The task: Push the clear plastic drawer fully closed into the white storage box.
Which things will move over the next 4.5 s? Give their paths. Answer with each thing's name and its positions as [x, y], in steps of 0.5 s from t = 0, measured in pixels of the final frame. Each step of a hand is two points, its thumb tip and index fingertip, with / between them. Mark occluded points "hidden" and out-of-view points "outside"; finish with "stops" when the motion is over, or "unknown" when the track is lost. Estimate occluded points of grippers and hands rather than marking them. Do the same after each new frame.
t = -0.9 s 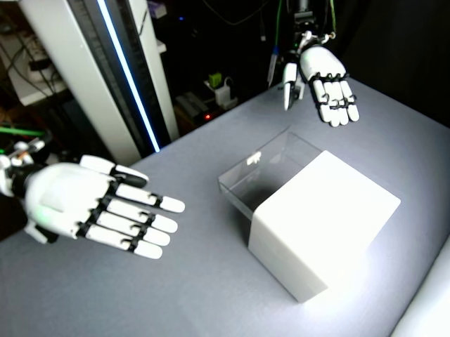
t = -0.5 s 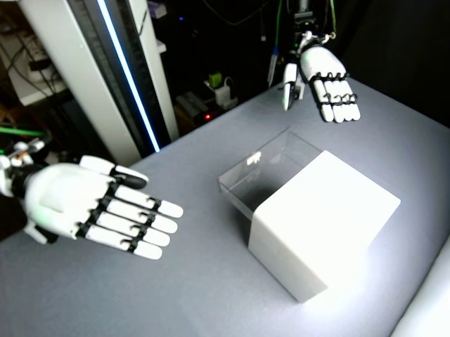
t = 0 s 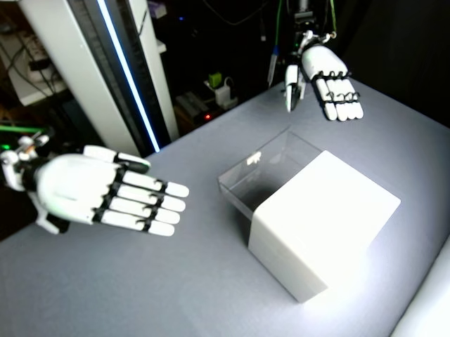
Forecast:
clear plastic drawer: [283, 190] [283, 190] [283, 190] [284, 190] [285, 191] [300, 201] [315, 212] [320, 215] stops
left robot hand: [149, 165]/[187, 192] [165, 146]/[209, 160] [176, 142]/[224, 152] [186, 137]/[238, 144] [195, 134]/[251, 138] [207, 140]/[266, 140] [218, 146]/[279, 150] [212, 137]/[273, 137] [187, 141]/[239, 148] [162, 159]/[202, 177]
right robot hand: [289, 110]/[333, 119] [295, 110]/[337, 114] [299, 109]/[341, 112] [304, 109]/[344, 110] [308, 109]/[346, 108] [308, 109]/[347, 107] [309, 109]/[347, 107] [309, 108]/[347, 107] [307, 104]/[350, 101] [305, 100]/[352, 95]

